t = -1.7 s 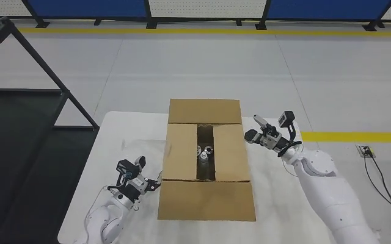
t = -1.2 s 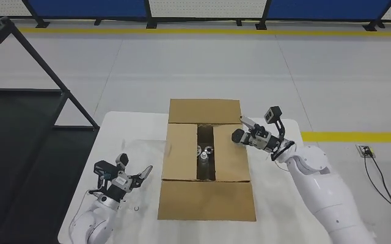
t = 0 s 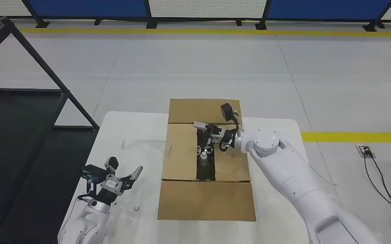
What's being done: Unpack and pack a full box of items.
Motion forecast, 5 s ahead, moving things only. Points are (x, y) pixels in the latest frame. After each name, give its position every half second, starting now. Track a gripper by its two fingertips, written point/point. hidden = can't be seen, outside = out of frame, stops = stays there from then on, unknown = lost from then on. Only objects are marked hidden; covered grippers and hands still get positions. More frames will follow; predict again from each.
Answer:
clear tape strip: (144, 146) (144, 146) (145, 146) (143, 138) (140, 133) (133, 137) (126, 146) (124, 154) (126, 156) (128, 160) (134, 164)
robot's left gripper: (111, 157)/(143, 168) (119, 154)/(149, 164) (129, 140)/(158, 149) (124, 129)/(155, 134) (107, 127)/(138, 124) (98, 135)/(125, 126) (91, 153)/(116, 140) (87, 166)/(111, 152) (85, 171)/(109, 157) (69, 180)/(92, 159) (53, 186)/(71, 159)
robot's right gripper: (193, 122)/(202, 141) (184, 122)/(194, 140) (182, 122)/(191, 139) (182, 123)/(191, 139) stops

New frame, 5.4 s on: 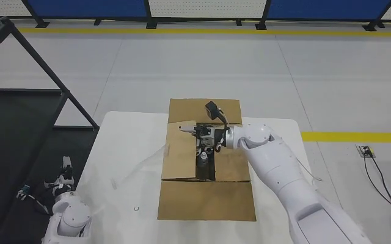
clear tape strip: (139, 168) (137, 169) (136, 169) (136, 169) (136, 169) (137, 168) (140, 166) (137, 157) (131, 150) (126, 151) (123, 152)
robot's left gripper: (50, 181)/(67, 155) (45, 177)/(64, 156) (51, 170)/(73, 156) (72, 164)/(96, 160) (96, 163)/(123, 164) (98, 163)/(127, 162) (113, 155)/(145, 162) (104, 149)/(136, 150) (80, 149)/(113, 142) (66, 164)/(95, 147) (64, 171)/(91, 150)
robot's right gripper: (180, 126)/(190, 143) (154, 128)/(165, 142) (142, 132)/(155, 144) (134, 137)/(150, 146) (133, 140)/(148, 149) (141, 139)/(151, 147) (140, 138)/(150, 147) (137, 138)/(149, 148) (132, 141)/(146, 151) (130, 143)/(145, 153) (130, 144)/(145, 154)

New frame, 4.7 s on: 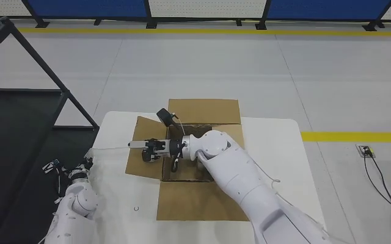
clear tape strip: (124, 151) (122, 152) (122, 156) (128, 156) (131, 156) stops
robot's left gripper: (65, 170)/(92, 150) (60, 175)/(85, 152) (59, 181)/(83, 156) (56, 181)/(80, 155) (56, 170)/(77, 147) (58, 171)/(81, 149) (54, 168)/(76, 146) (44, 161)/(68, 141) (58, 138)/(88, 132) (129, 134)/(156, 145) (137, 133)/(161, 142)
robot's right gripper: (130, 144)/(145, 153) (130, 145)/(145, 154) (131, 144)/(146, 154) (131, 144)/(146, 154) (128, 150)/(147, 158) (128, 153)/(148, 159) (131, 144)/(147, 149) (154, 128)/(162, 135) (182, 128)/(183, 130) (226, 143)/(223, 138) (226, 142)/(221, 135)

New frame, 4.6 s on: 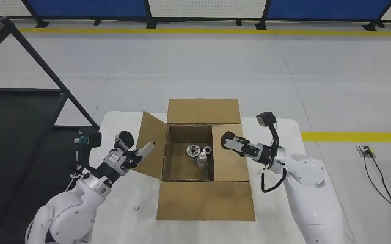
robot's left gripper: (127, 133)/(155, 144) (150, 134)/(173, 143) (198, 145)/(221, 145) (207, 156)/(230, 150) (214, 156)/(235, 148) (214, 149)/(234, 143) (215, 146)/(238, 143) (213, 159)/(236, 156) (219, 152)/(240, 148) (233, 144)/(259, 142) (247, 145)/(276, 147)
robot's right gripper: (226, 143)/(223, 138) (229, 144)/(222, 134) (265, 158)/(253, 140) (273, 161)/(260, 142) (272, 160)/(260, 141) (270, 158)/(258, 140) (282, 164)/(269, 145) (284, 162)/(271, 144) (287, 166)/(275, 147) (288, 171)/(276, 152) (300, 177)/(284, 156)

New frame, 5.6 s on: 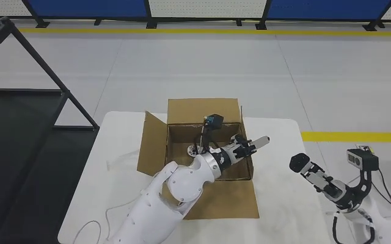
robot's left gripper: (242, 139)/(269, 138) (257, 139)/(287, 135) (255, 145)/(284, 140) (256, 141)/(283, 134) (215, 126)/(231, 117) (198, 129)/(210, 121) (173, 140)/(180, 129) (157, 142)/(160, 131) (151, 142)/(154, 130) (148, 143)/(149, 132) (144, 146)/(140, 137)
robot's right gripper: (309, 177)/(292, 157) (325, 187)/(304, 165) (302, 189)/(289, 172) (284, 174)/(282, 169) (284, 172)/(281, 168) (279, 170)/(278, 165) (264, 159)/(271, 157) (255, 159)/(268, 160) (242, 174)/(255, 168) (239, 165)/(255, 155) (197, 172)/(222, 151)

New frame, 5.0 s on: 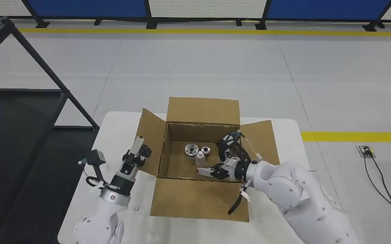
small white bottle: (200, 160) (200, 160) (200, 160) (200, 160) (202, 151) (259, 135) (296, 148) (297, 155) (294, 156) stops
robot's left gripper: (144, 146)/(140, 137) (152, 150)/(151, 143) (141, 147)/(135, 137) (137, 147)/(129, 137) (141, 146)/(134, 136) (151, 145)/(146, 135) (161, 144)/(159, 134) (163, 143)/(163, 133) (164, 144)/(164, 134) (164, 145)/(165, 135) (153, 141)/(150, 131)
robot's right gripper: (197, 172)/(222, 151) (189, 161)/(214, 144) (190, 166)/(216, 147) (189, 164)/(210, 149) (195, 149)/(201, 144) (253, 126)/(262, 123) (304, 143)/(313, 144) (296, 148)/(304, 150) (293, 149)/(301, 150) (283, 146)/(312, 152) (273, 129)/(317, 129)

